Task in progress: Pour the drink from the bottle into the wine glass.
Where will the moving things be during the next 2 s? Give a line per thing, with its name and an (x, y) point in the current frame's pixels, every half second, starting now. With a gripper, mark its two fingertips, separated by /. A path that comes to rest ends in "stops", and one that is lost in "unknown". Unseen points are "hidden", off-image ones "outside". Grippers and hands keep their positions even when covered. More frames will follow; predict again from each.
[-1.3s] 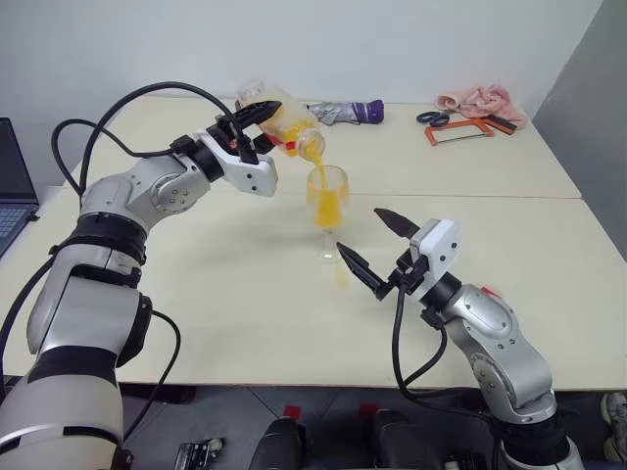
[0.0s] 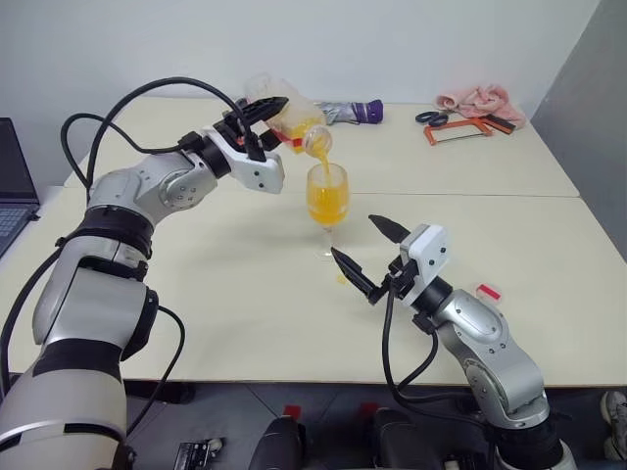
clear plastic bottle of orange drink: (287, 115) (289, 118) (270, 124) (213, 158) (191, 202)
left gripper: (288, 99)/(285, 134) (291, 100)/(289, 134) (276, 116)/(263, 134) (227, 167)/(193, 166) (204, 204)/(170, 205)
right gripper: (368, 215)/(331, 248) (368, 215)/(331, 247) (363, 215)/(327, 250) (345, 220)/(316, 263) (326, 221)/(302, 266)

